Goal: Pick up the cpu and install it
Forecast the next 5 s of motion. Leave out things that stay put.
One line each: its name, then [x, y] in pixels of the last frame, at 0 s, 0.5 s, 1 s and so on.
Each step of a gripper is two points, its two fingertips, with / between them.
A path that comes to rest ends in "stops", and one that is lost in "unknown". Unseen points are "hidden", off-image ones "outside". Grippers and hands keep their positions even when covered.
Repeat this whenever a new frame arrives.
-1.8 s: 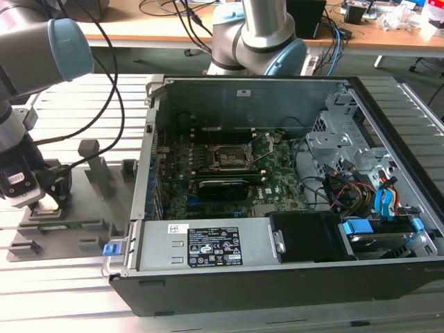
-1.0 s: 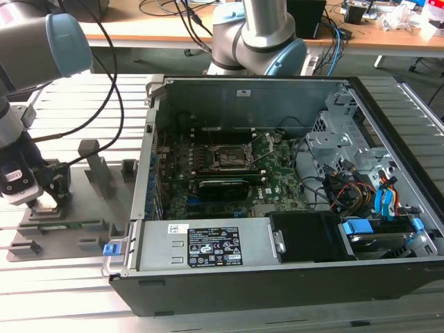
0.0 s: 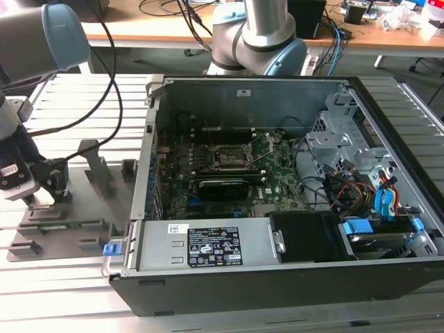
square silver CPU: [42, 198] [39, 193] [36, 190] [33, 186] [31, 183] [28, 180] [25, 176] [22, 172] [19, 168] [15, 163] [11, 158]
gripper: [69, 204]/[46, 206] [67, 201]/[43, 204] [65, 198]/[41, 200] [63, 196]/[39, 198] [60, 192]/[35, 194] [59, 189]/[33, 191] [56, 186]/[30, 188] [53, 182]/[27, 184] [50, 178]/[23, 180] [48, 174]/[20, 176] [45, 171]/[17, 173]

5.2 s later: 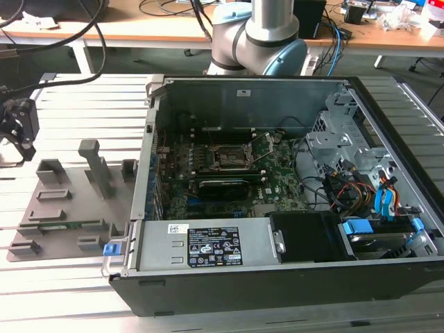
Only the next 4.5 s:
square silver CPU: [10, 155] [6, 150] [2, 145] hidden hidden hidden hidden hidden hidden hidden
gripper: [44, 169]/[15, 171] [40, 164]/[11, 166] [37, 160]/[7, 162] [33, 155]/[3, 157] [29, 149]/outside [26, 145]/outside [23, 140]/outside [17, 133]/outside [12, 126]/outside [5, 116]/outside

